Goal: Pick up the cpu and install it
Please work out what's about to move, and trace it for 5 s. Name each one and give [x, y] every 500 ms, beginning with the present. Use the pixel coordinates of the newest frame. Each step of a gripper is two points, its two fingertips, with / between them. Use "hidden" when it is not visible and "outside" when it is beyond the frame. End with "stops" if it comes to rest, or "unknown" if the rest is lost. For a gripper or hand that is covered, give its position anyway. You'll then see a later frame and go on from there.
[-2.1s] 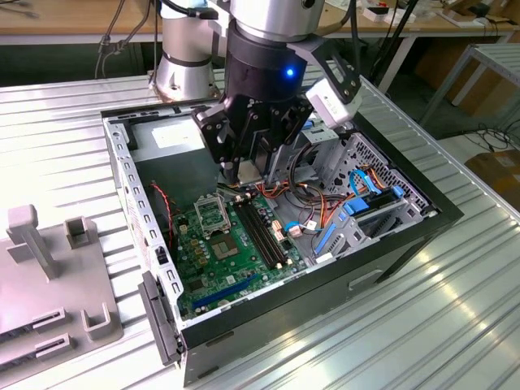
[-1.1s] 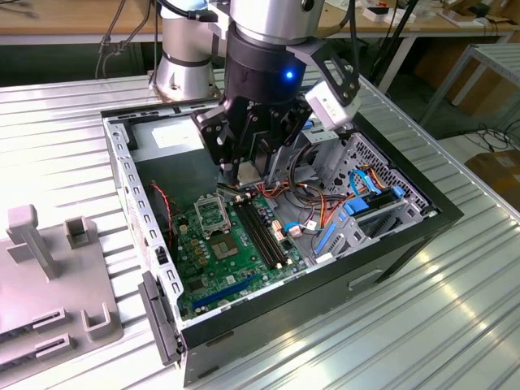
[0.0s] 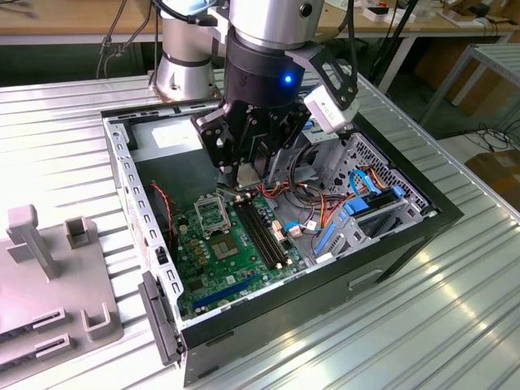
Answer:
silver CPU chip: [246, 175] [245, 176] [243, 181] [237, 194] [230, 215] [230, 219] [229, 223] [228, 228] [227, 231] [227, 234] [226, 238]
gripper: [258, 175]/[232, 183] [258, 176]/[231, 184] [257, 178]/[231, 186] [249, 190]/[224, 198] [242, 214]/[219, 221] [242, 217]/[219, 225] [240, 222]/[218, 230] [239, 226]/[217, 234] [238, 230]/[216, 237] [238, 233]/[216, 240] [236, 237]/[215, 244]

